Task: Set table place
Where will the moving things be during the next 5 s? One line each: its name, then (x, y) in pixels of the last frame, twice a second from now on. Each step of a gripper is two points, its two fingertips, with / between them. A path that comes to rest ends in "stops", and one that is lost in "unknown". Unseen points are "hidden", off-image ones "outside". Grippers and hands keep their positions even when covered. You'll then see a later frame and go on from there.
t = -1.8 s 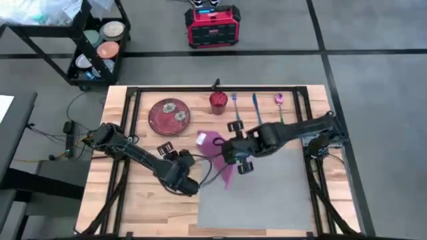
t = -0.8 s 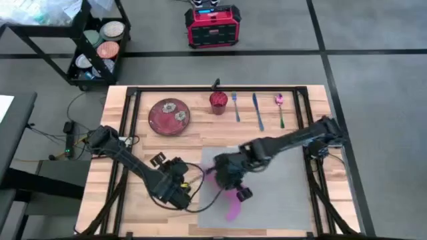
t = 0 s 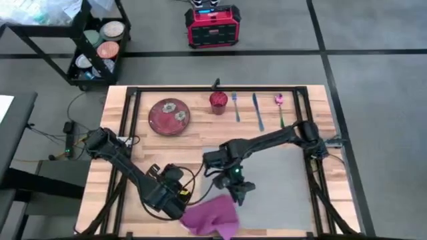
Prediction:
left gripper: (180, 216)/(187, 207) (194, 221)/(204, 210) (200, 226)/(211, 217) (196, 225)/(207, 217) (191, 224)/(203, 218) (196, 230)/(205, 223) (197, 233)/(205, 226) (195, 236)/(201, 229) (193, 236)/(199, 231) (195, 233)/(202, 227) (195, 232)/(202, 224)
right gripper: (234, 201)/(242, 205) (264, 189)/(274, 193) (288, 171)/(300, 173) (284, 172)/(295, 175) (280, 173)/(291, 177) (281, 174)/(292, 177) (278, 175)/(290, 179) (265, 185)/(275, 186) (248, 198)/(255, 194) (238, 195)/(244, 191) (228, 190)/(234, 188)

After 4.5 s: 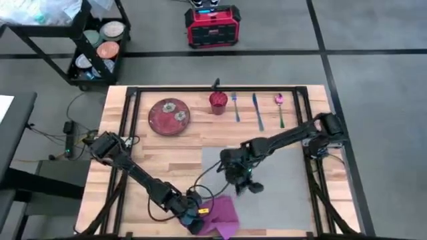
purple cloth napkin: (213, 217) (212, 209) (210, 202) (208, 194) (207, 192) stops
gray placemat: (255, 188) (253, 186) (252, 184) (250, 183) stops
left gripper: (195, 233)/(202, 227) (195, 232)/(202, 224) (195, 230)/(202, 222) (195, 228)/(202, 220) (197, 226)/(203, 217) (197, 223)/(203, 214) (190, 216)/(198, 207) (185, 210)/(194, 202) (187, 208)/(196, 201) stops
right gripper: (238, 195)/(244, 191) (228, 190)/(234, 188) (218, 186)/(224, 184) (208, 181)/(213, 180) (236, 163)/(242, 161) (259, 149)/(266, 147) (261, 156)/(268, 154) (264, 163)/(270, 160) (267, 168)/(274, 164) (271, 169)/(277, 166) (274, 169)/(280, 166)

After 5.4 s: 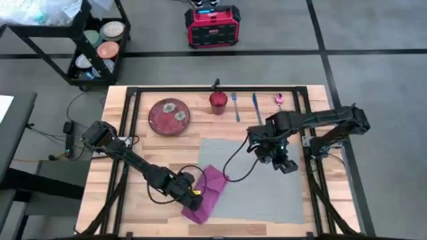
purple cloth napkin: (206, 194) (206, 195) (206, 195) (206, 195) (207, 196) (211, 199) stops
left gripper: (194, 210)/(200, 203) (197, 218)/(203, 209) (195, 219)/(201, 209) (191, 222)/(197, 212) (191, 223)/(197, 213) (200, 219)/(204, 210) (208, 216)/(211, 207) (208, 217)/(211, 209) (207, 219)/(211, 210) (205, 220)/(208, 211) (204, 221)/(207, 212)
right gripper: (274, 169)/(280, 166) (276, 171)/(282, 167) (279, 174)/(285, 170) (279, 176)/(285, 172) (274, 178)/(280, 174) (262, 183)/(268, 178) (250, 187)/(256, 182) (240, 190)/(246, 193) (217, 189)/(222, 190) (226, 191)/(230, 188) (222, 193)/(225, 190)

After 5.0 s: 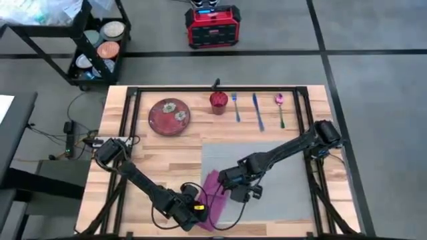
right gripper: (222, 193)/(225, 190) (217, 189)/(222, 187) (218, 189)/(223, 187) (220, 189)/(224, 187) (219, 190)/(223, 188) (218, 191)/(222, 188) (218, 189)/(222, 187) (217, 182)/(222, 181) (219, 175)/(226, 177) (219, 167)/(227, 169) (222, 152)/(230, 155)

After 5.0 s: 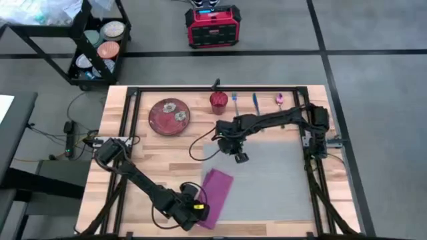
purple cloth napkin: (214, 199) (215, 195) (213, 198) (206, 209) (206, 209) (206, 209) (201, 200) (190, 183) (187, 189) (188, 188) (193, 181)
gray placemat: (255, 181) (255, 183) (253, 187) (252, 187) (252, 187) (252, 187) (248, 189) (239, 193) stops
left gripper: (204, 220)/(207, 211) (209, 208)/(211, 199) (202, 200)/(204, 191) (189, 202)/(192, 191) (199, 202)/(204, 193) (210, 203)/(216, 195) (213, 194)/(219, 186) (211, 175)/(215, 168) (209, 179)/(213, 171) (202, 188)/(207, 179) (207, 177)/(211, 169)
right gripper: (222, 152)/(230, 155) (224, 155)/(232, 157) (223, 159)/(231, 161) stops

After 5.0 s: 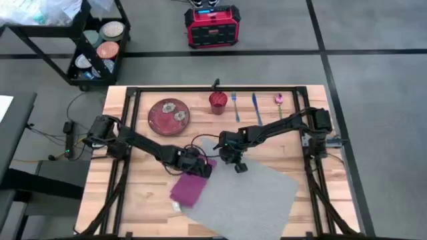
purple cloth napkin: (193, 181) (200, 176) (202, 174) (202, 172) (202, 171) (191, 169) (183, 170) (183, 181) (183, 193) (182, 183) (183, 177)
gray placemat: (238, 193) (240, 190) (240, 189) (240, 188) (240, 188) (230, 178) (222, 172) (224, 180) (225, 187) (223, 182) (222, 177)
left gripper: (207, 177)/(211, 169) (210, 178)/(214, 170) (207, 182)/(211, 174) (203, 186)/(207, 178) (199, 189)/(204, 181) (196, 183)/(202, 175) (193, 179)/(199, 172) (190, 186)/(196, 179) (187, 194)/(192, 187) (189, 185)/(193, 177) (193, 179)/(195, 171)
right gripper: (222, 161)/(230, 163) (227, 160)/(235, 162) (234, 163)/(241, 164) (241, 166)/(247, 168) (249, 169)/(254, 171) (238, 160)/(243, 161) (231, 152)/(235, 154) (237, 148)/(241, 151) (244, 144)/(248, 149) (244, 145)/(249, 150) (245, 147)/(250, 151)

